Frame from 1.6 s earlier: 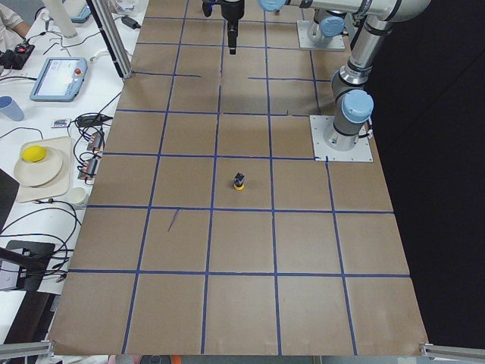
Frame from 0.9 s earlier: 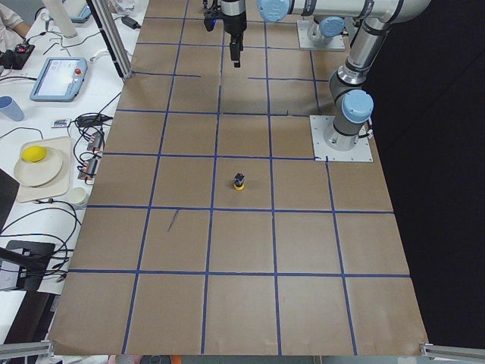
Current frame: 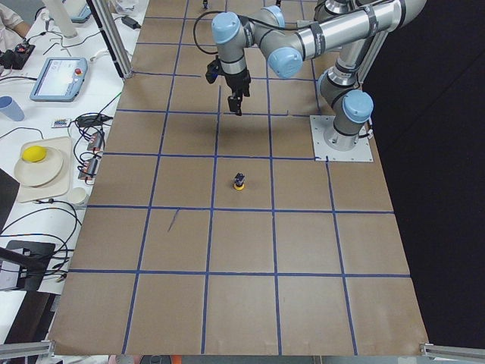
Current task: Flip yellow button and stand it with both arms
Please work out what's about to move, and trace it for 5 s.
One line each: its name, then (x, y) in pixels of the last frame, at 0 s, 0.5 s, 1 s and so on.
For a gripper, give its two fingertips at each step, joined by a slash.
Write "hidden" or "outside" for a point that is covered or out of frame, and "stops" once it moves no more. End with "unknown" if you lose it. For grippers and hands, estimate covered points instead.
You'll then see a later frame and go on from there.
yellow button with black body: (239, 181) (239, 181) (239, 181) (239, 181) (239, 181) (239, 181) (239, 181) (237, 176) (230, 150) (222, 124) hidden
robot's left gripper: (239, 130)/(247, 113) (232, 168)/(242, 151) (236, 180)/(246, 162) (234, 184)/(246, 167) (231, 188)/(243, 171) (232, 188)/(242, 174) (233, 188)/(242, 174) (236, 186)/(242, 178) (232, 175)/(237, 167) (219, 131)/(224, 124) (224, 75)/(228, 68)

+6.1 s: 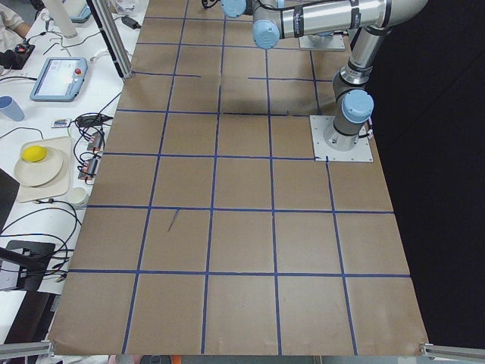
robot's left gripper: outside outside outside outside outside outside outside outside outside outside (227, 16)/outside

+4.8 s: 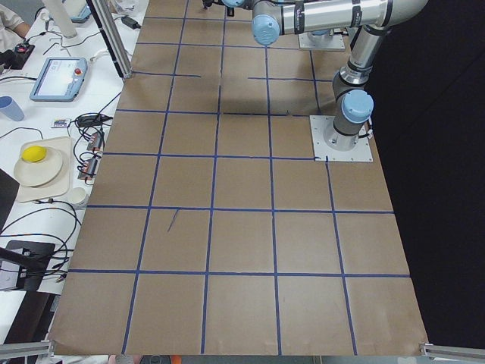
robot's left gripper: (229, 8)/outside (223, 34)/(223, 11) (226, 62)/(228, 45) (226, 72)/(229, 58) (224, 73)/(228, 60) stops
robot's right gripper: outside outside outside outside (230, 1)/outside (231, 2)/outside (232, 3)/(237, 1) (232, 3)/outside outside outside outside

